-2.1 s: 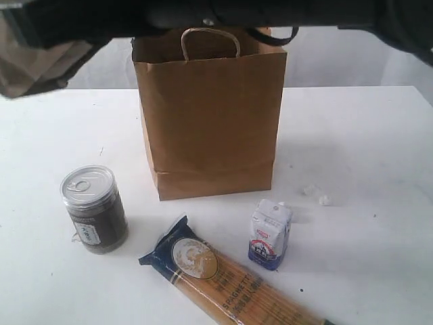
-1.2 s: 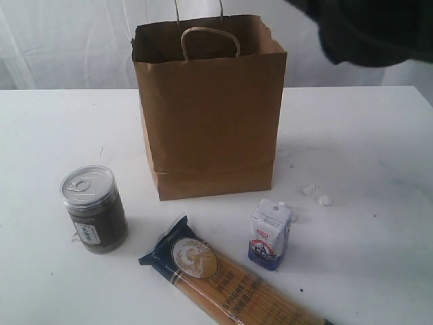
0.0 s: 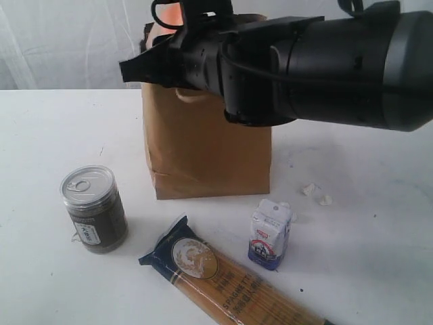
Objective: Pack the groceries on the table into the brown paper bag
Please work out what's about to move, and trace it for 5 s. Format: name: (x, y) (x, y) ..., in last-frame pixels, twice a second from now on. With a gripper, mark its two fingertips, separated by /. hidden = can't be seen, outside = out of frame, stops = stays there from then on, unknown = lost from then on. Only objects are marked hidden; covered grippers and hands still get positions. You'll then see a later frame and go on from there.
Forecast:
brown pouch with orange label: (183, 62) (186, 65) hidden hidden (188, 88) stops
robot's right gripper: (163, 58)/(194, 52) (187, 56)/(217, 48) (198, 54)/(232, 46) (199, 53)/(236, 44) (193, 8)/outside outside outside outside outside outside outside

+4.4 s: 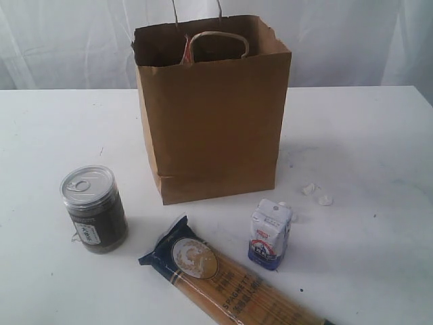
dark can with silver pull-tab lid: (95, 209) (95, 209) (95, 209) (95, 209) (95, 209) (95, 209) (95, 209) (95, 209) (95, 209) (96, 210) (103, 214)
robot's left gripper: outside outside outside outside outside outside outside (61, 147)/(63, 147) (54, 133)/(97, 155) (68, 162)/(110, 178) (97, 185)/(129, 224)

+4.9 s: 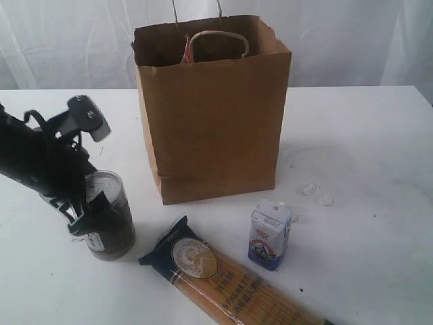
dark can with silver pull-tab lid: (103, 215) (104, 209) (105, 203) (106, 167) (101, 30) hidden hidden (208, 3) (214, 16) (221, 29) (225, 43)
robot's left gripper: (97, 181)/(130, 218) (92, 182)/(129, 216) (94, 186)/(126, 211) (96, 134)/(131, 158) outside/(106, 5) outside outside outside outside outside/(229, 20) (214, 29)/(235, 50)

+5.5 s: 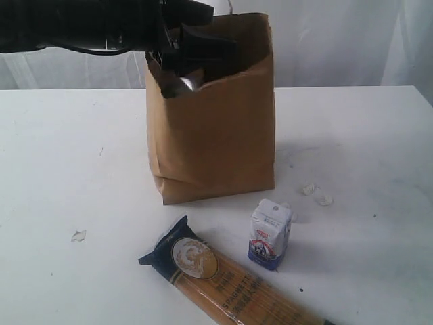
robot's left gripper: (213, 19)/(240, 44) (213, 19)/(240, 43) outside outside outside outside outside outside outside stops

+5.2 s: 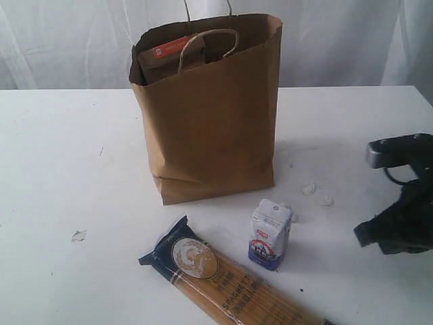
small white and blue milk carton: (270, 234) (270, 234) (269, 234) (267, 234) (206, 127) (130, 0) hidden (191, 26) (207, 50) (223, 73) (223, 73)
robot's right gripper: (389, 249)/(389, 249) (304, 245)/(323, 222) (254, 230)/(283, 191) (258, 235)/(276, 210) (241, 154)/(267, 133) outside outside (192, 3)/outside outside (393, 99)/(394, 98) (403, 86)/(404, 86)

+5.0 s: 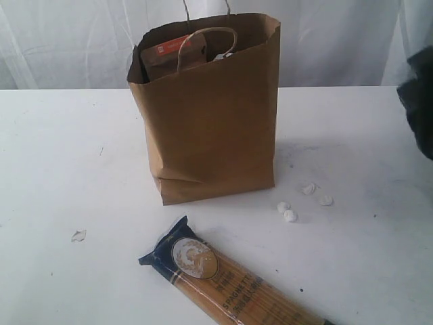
spaghetti packet: (238, 290) (238, 290) (238, 290) (238, 290) (238, 290) (238, 290) (236, 292) (225, 279) (208, 253) (183, 221) (114, 137)
robot's right gripper: (403, 86)/(404, 86) (295, 122)/(295, 122) (210, 282)/(212, 280) (200, 296)/(230, 242) (181, 280)/(216, 237) (184, 278)/(221, 238) (182, 302)/(220, 262) (193, 294)/(213, 272) (172, 242)/(190, 225) (151, 202)/(170, 185) (94, 100)/(123, 92)

